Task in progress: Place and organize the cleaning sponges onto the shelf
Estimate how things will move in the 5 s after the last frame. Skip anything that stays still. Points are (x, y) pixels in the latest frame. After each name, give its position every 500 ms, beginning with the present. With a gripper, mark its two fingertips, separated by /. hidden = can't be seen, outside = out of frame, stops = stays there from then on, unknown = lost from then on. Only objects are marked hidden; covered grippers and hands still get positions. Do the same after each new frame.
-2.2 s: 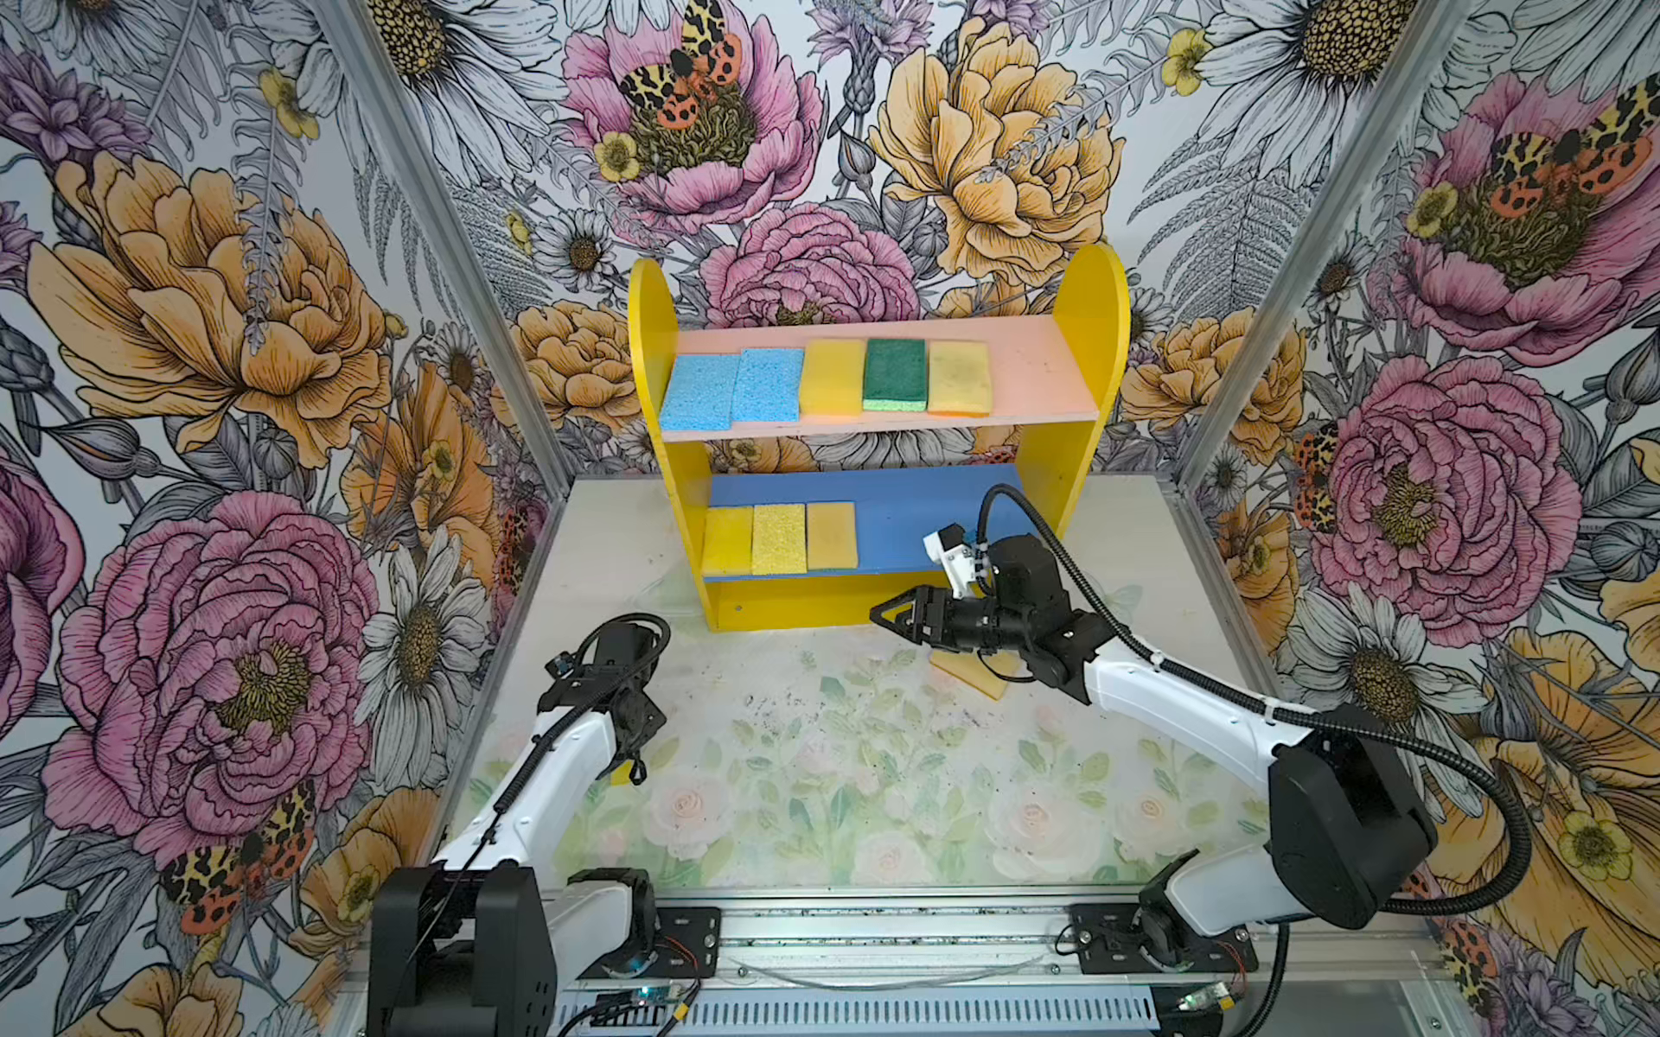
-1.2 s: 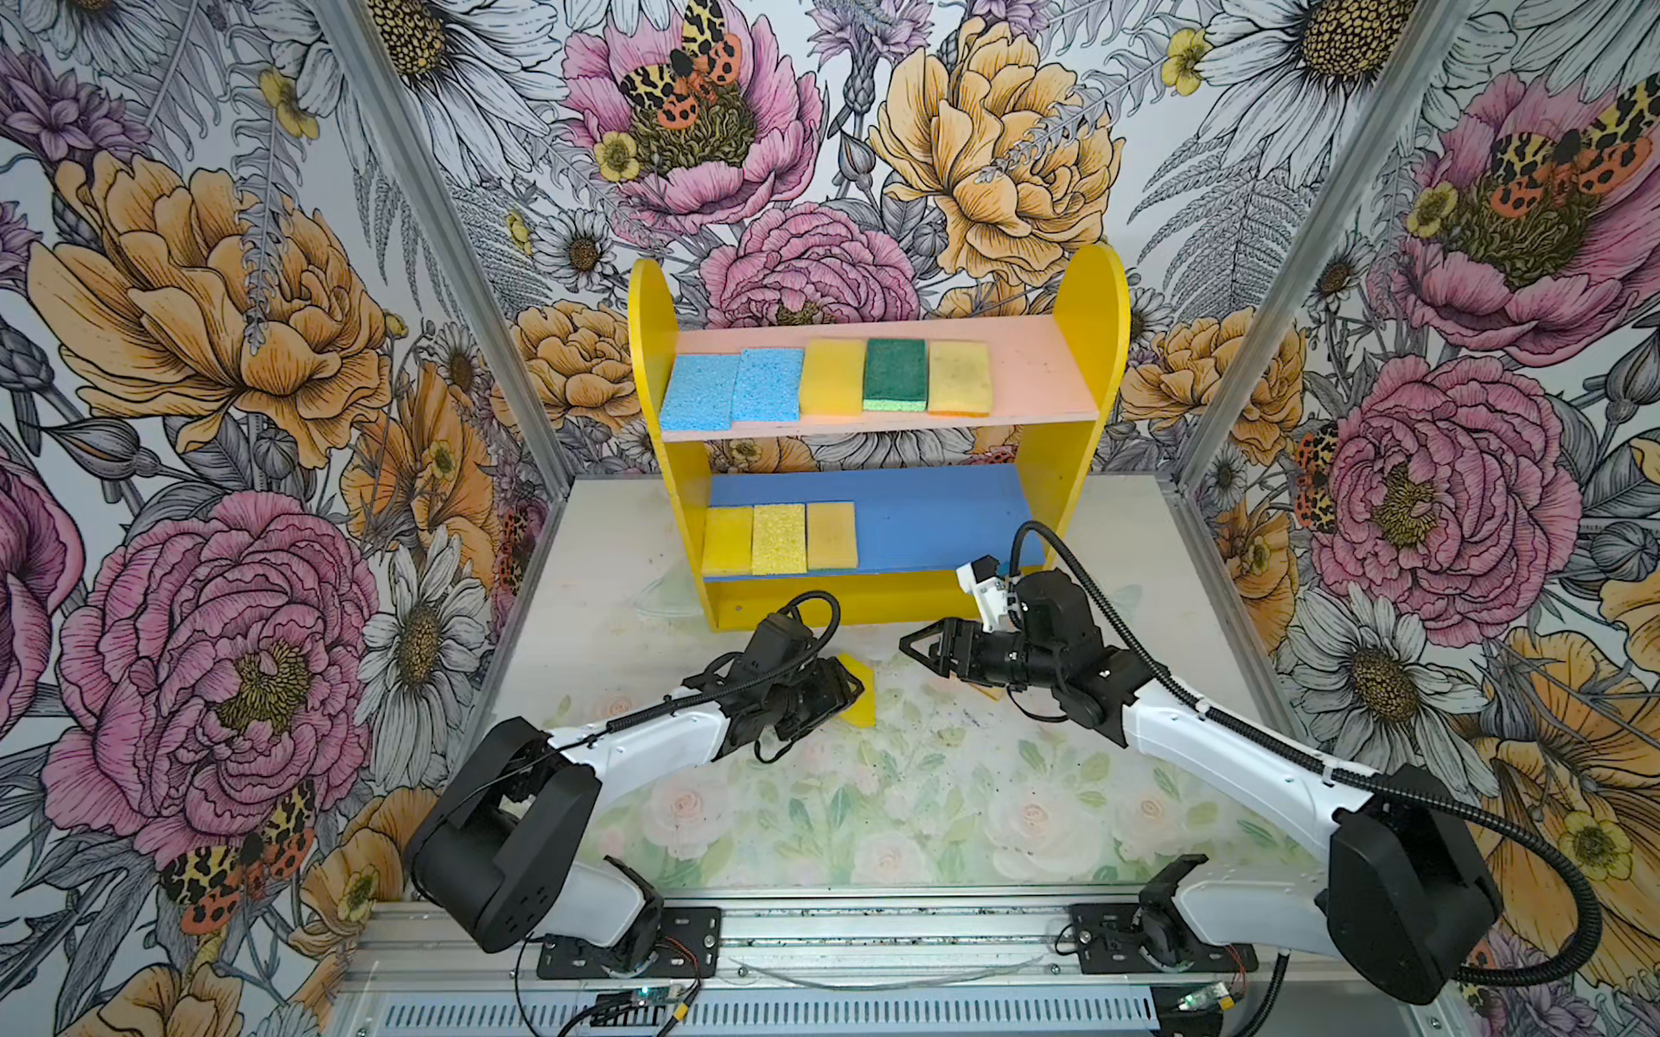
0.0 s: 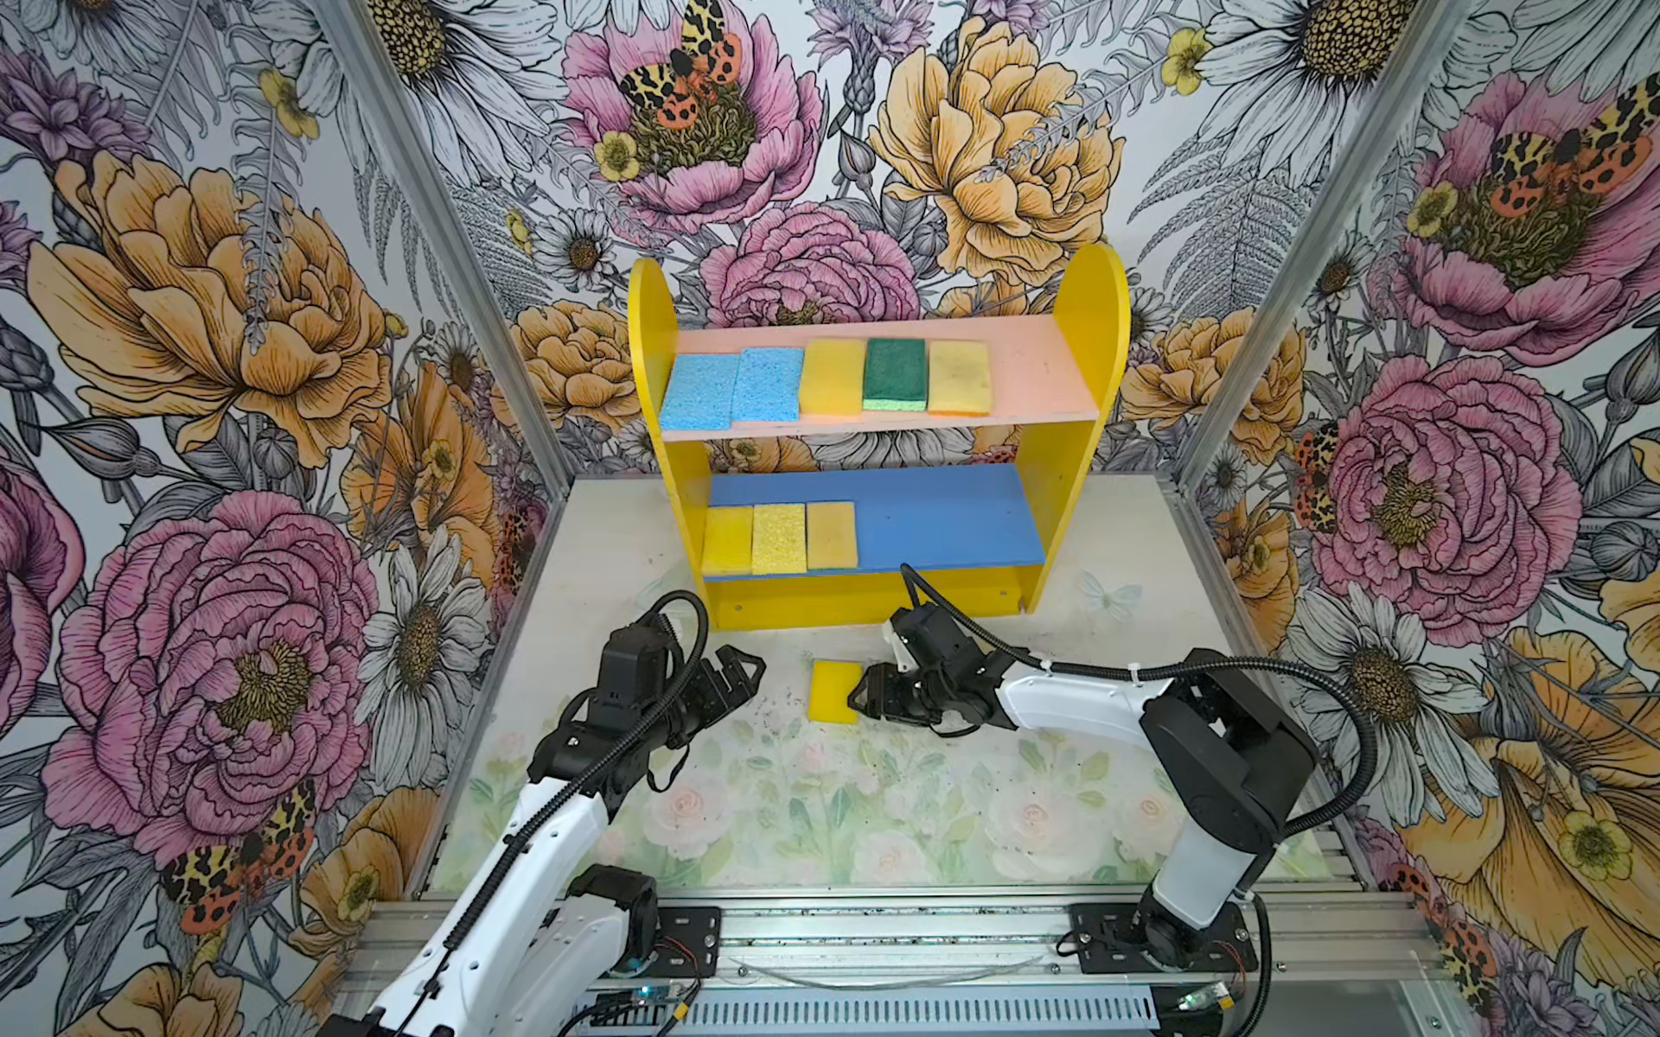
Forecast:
bright yellow sponge: (835, 692) (835, 692) (835, 692) (835, 684) (856, 679) (845, 677) (835, 683) (827, 675) (821, 673) (819, 663) (853, 620)
robot's left gripper: (713, 700)/(762, 664) (706, 708)/(754, 672) (708, 709)/(755, 674) (708, 710)/(755, 674) (717, 710)/(762, 676) (792, 683)/(820, 663) (825, 659)/(829, 656) (812, 648)/(815, 646) (805, 646)/(808, 643) (798, 643)/(803, 639) (742, 643)/(770, 622)
robot's right gripper: (849, 702)/(877, 708) (847, 698)/(868, 703) (850, 700)/(855, 701) (853, 693)/(853, 693) (877, 685)/(878, 685) (868, 678)/(869, 678) (861, 688)/(868, 685) (847, 689)/(866, 688) (840, 684)/(852, 685) (842, 684)/(845, 684) (887, 633)/(890, 634)

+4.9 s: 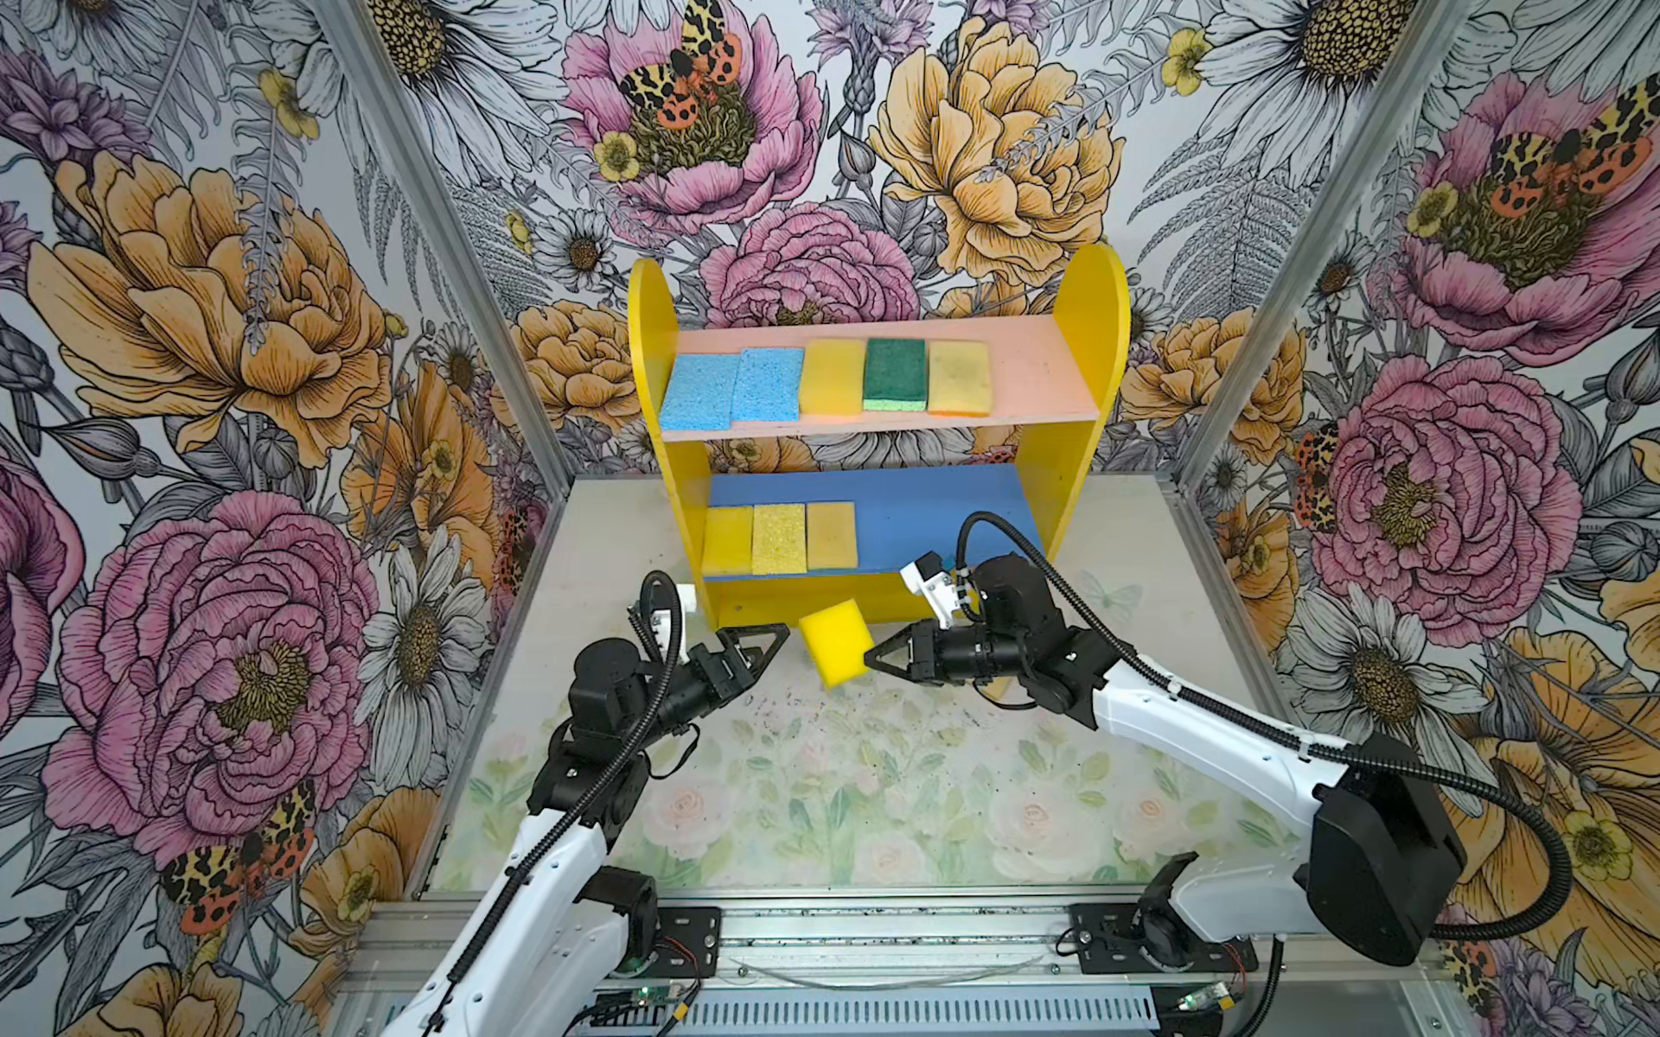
bright yellow sponge: (838, 640) (895, 553) (884, 537) stops
robot's left gripper: (761, 651)/(786, 630) (655, 624)/(708, 603) (643, 652)/(702, 631) (645, 653)/(704, 633) (646, 653)/(705, 633) (646, 653)/(705, 633) (651, 653)/(710, 635) (687, 662)/(743, 648) (699, 665)/(754, 654) stops
robot's right gripper: (866, 657)/(869, 658) (913, 562)/(917, 564) (904, 555)/(907, 557) (902, 551)/(908, 554) (897, 546)/(908, 553) (890, 547)/(914, 561) (917, 576)/(946, 590) (975, 675)/(1013, 690) (991, 647)/(1034, 662) (979, 639)/(1022, 652) (966, 641)/(1007, 656)

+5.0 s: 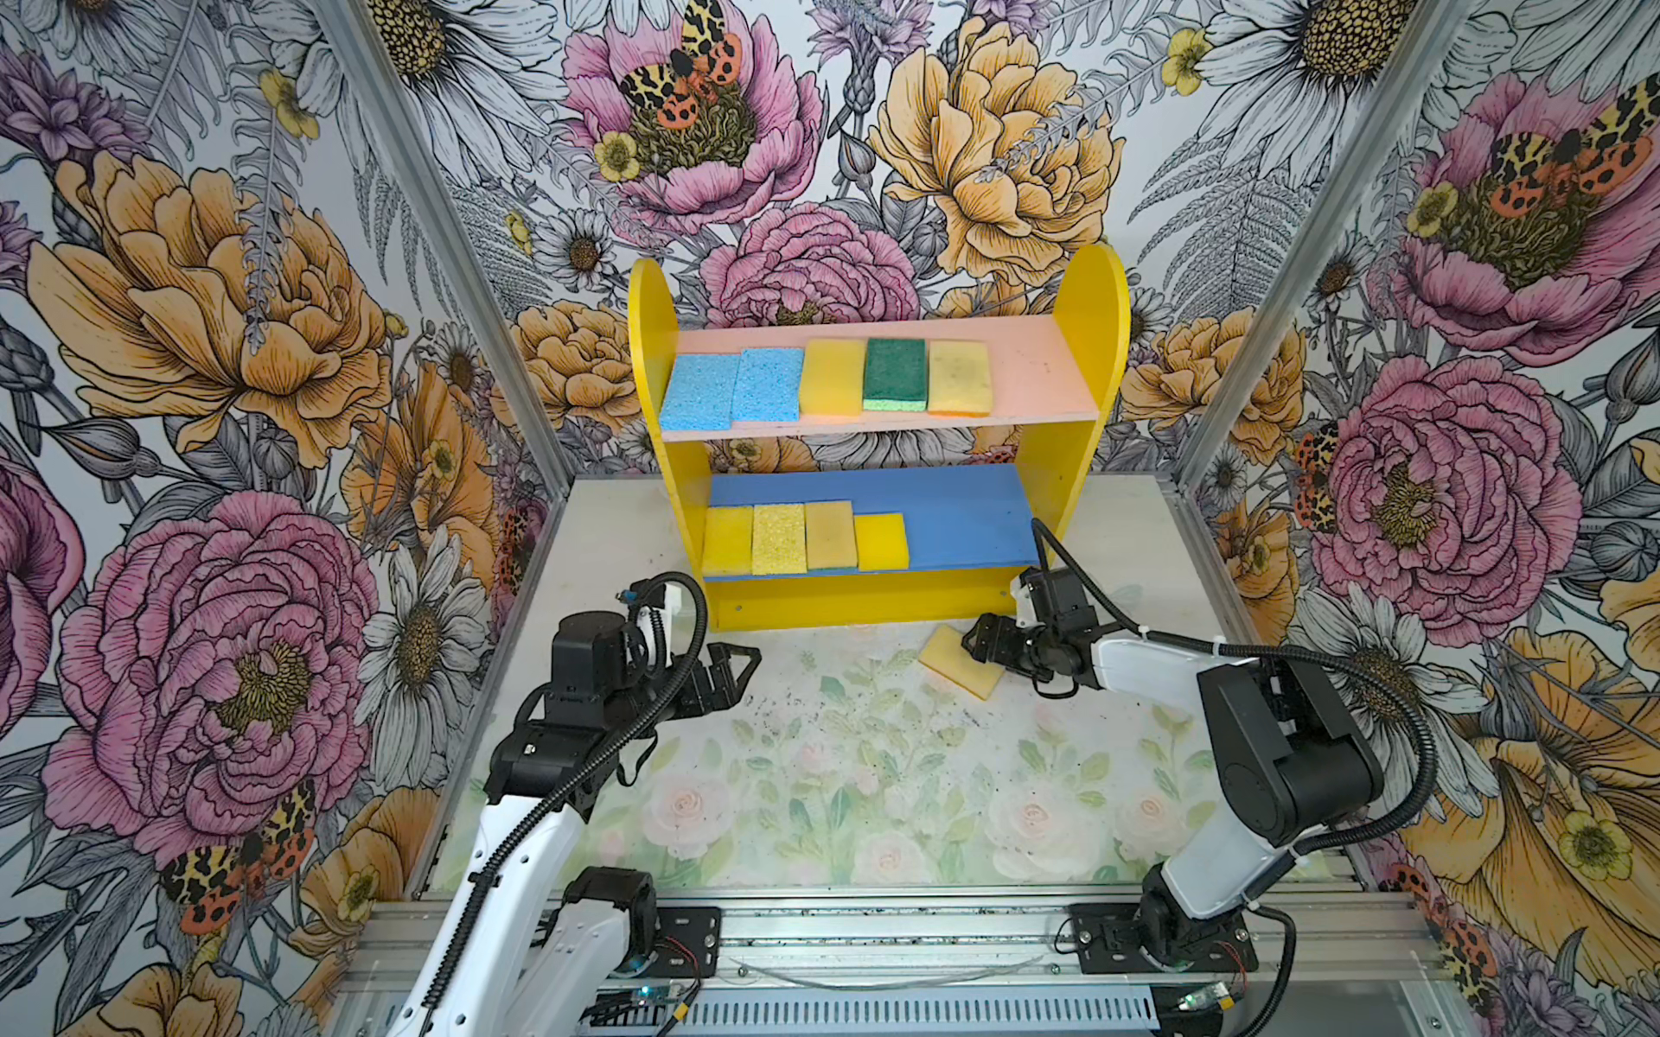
pale tan sponge: (960, 661) (936, 661) (939, 661) (937, 661) (936, 661) (925, 661) (856, 650) (781, 639) (755, 651) stops
robot's left gripper: (703, 666)/(758, 655) (703, 666)/(758, 655) (704, 666)/(759, 656) (705, 666)/(759, 656) (708, 667)/(762, 658) (712, 667)/(766, 659) (721, 667)/(772, 661) (736, 662)/(779, 652) (746, 650)/(757, 646) stops
robot's right gripper: (965, 641)/(1005, 656) (941, 662)/(979, 677) (943, 649)/(976, 661) (945, 665)/(964, 671) (945, 671)/(961, 676) (947, 675)/(949, 675) (866, 672)/(867, 672) (808, 650)/(809, 650) (785, 656)/(787, 656) (780, 674)/(804, 670) (776, 677)/(790, 678)

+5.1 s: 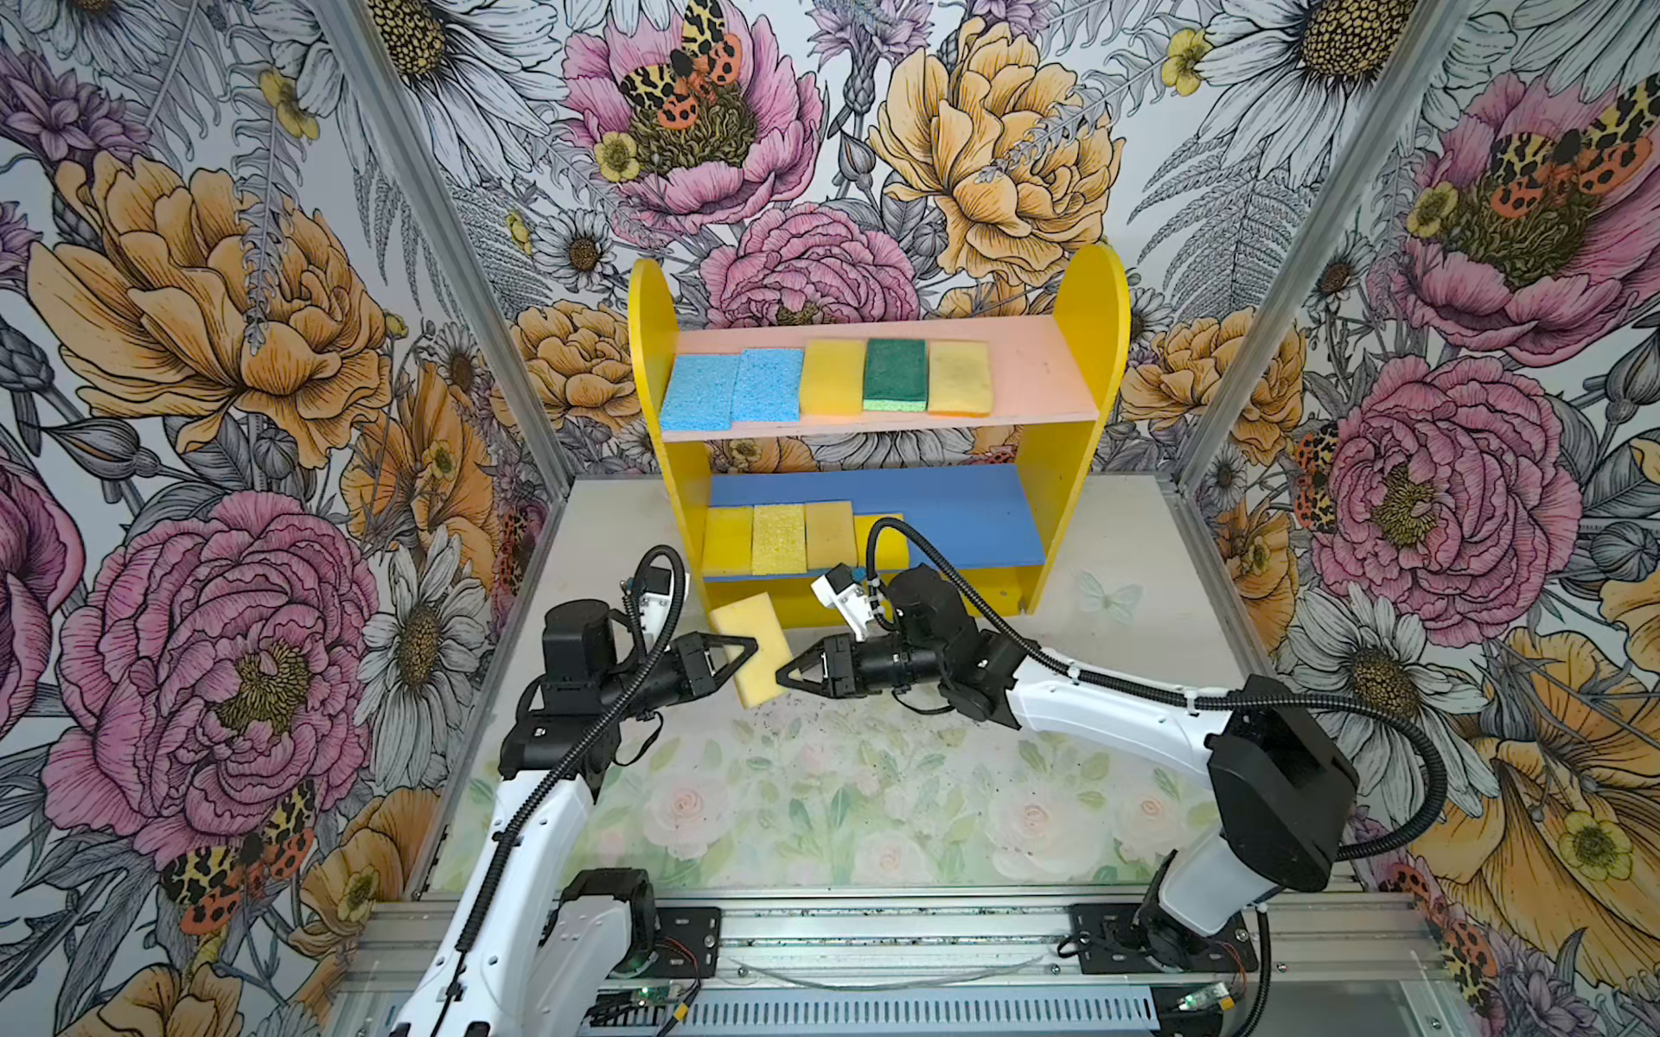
pale tan sponge: (755, 648) (786, 628) (871, 576) (925, 546) (939, 531) stops
robot's left gripper: (752, 646)/(754, 645) (739, 651)/(769, 640) (729, 654)/(766, 644) (725, 657)/(764, 646) (725, 658)/(764, 646) (725, 658)/(764, 646) (725, 658)/(764, 646) (725, 658)/(764, 647) (725, 658)/(764, 647) (725, 658)/(764, 646) (693, 653)/(742, 637)
robot's right gripper: (777, 677)/(788, 678) (792, 675)/(794, 675) (896, 598)/(897, 599) (967, 569)/(969, 570) (959, 559)/(961, 560) (955, 554)/(957, 555) (949, 546)/(957, 549) (940, 535)/(964, 544) (936, 531)/(964, 541) (980, 559)/(1014, 567) (1079, 617)/(1152, 626)

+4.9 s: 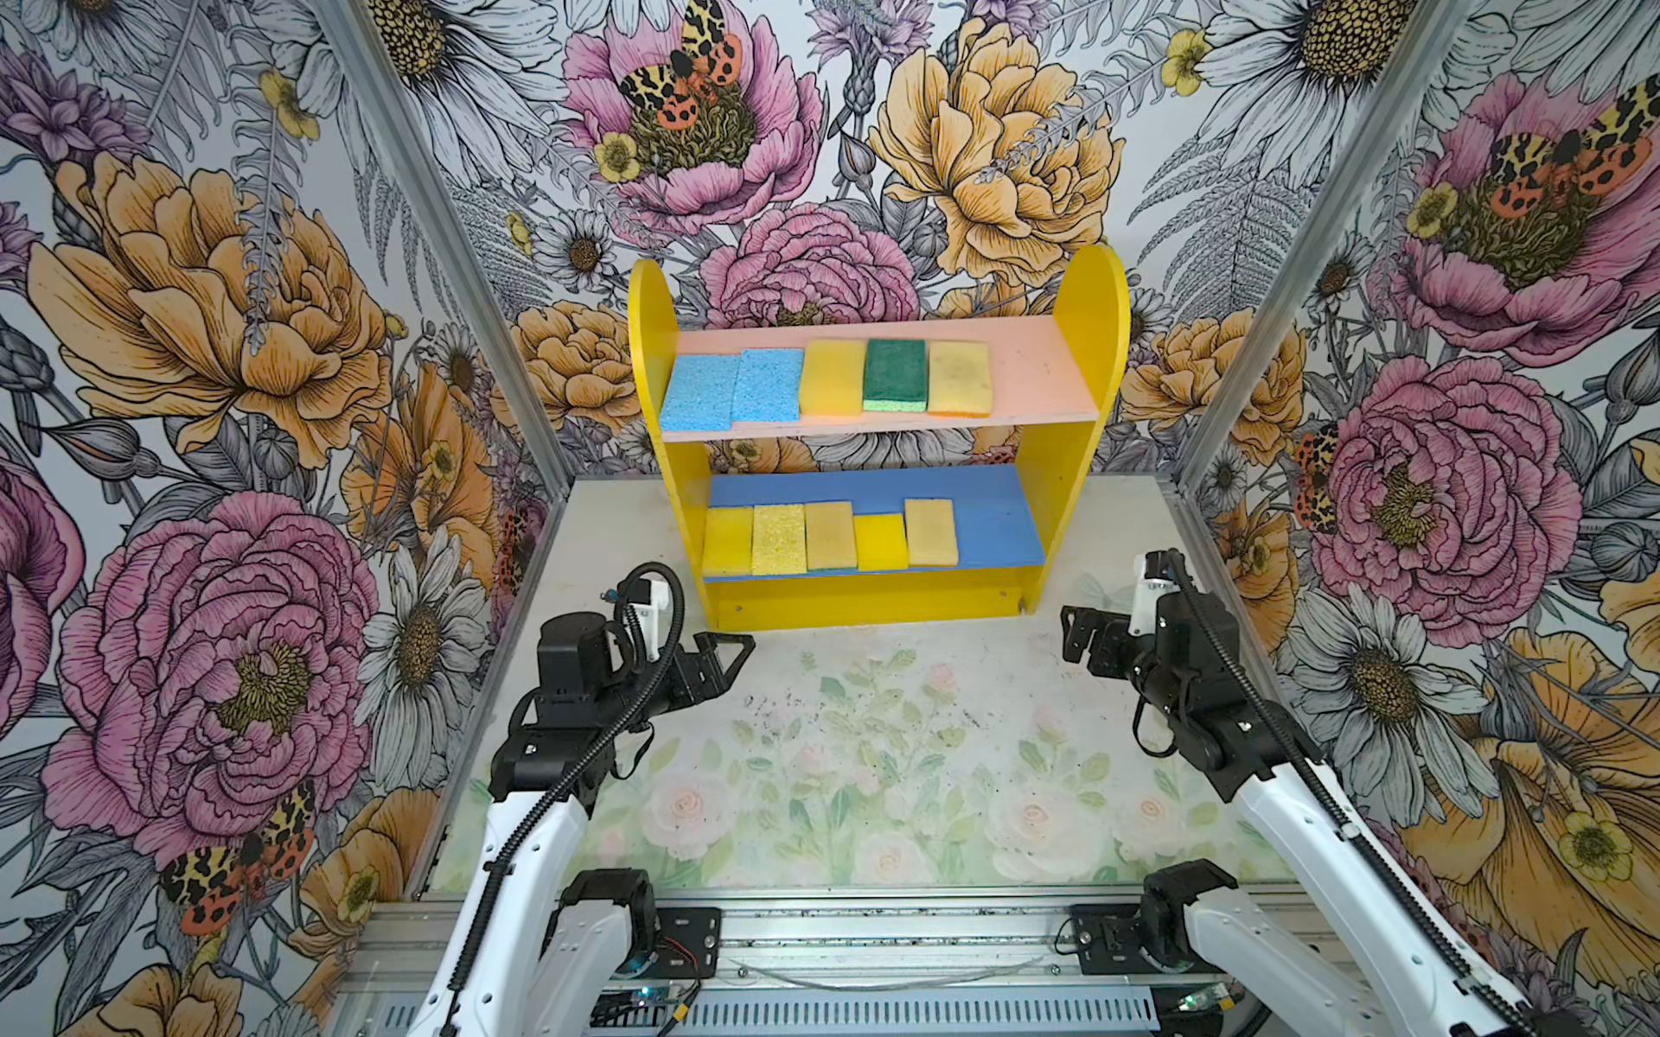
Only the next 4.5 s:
robot's left gripper: (706, 657)/(751, 641) (639, 658)/(699, 635) (602, 667)/(669, 638) (571, 675)/(642, 640) (561, 662)/(632, 630) (572, 639)/(640, 613) (597, 618)/(662, 600) (622, 601)/(687, 591) stops
robot's right gripper: (1063, 610)/(1132, 620) (1095, 592)/(1172, 595) (1100, 608)/(1171, 614) (1091, 605)/(1159, 613) stops

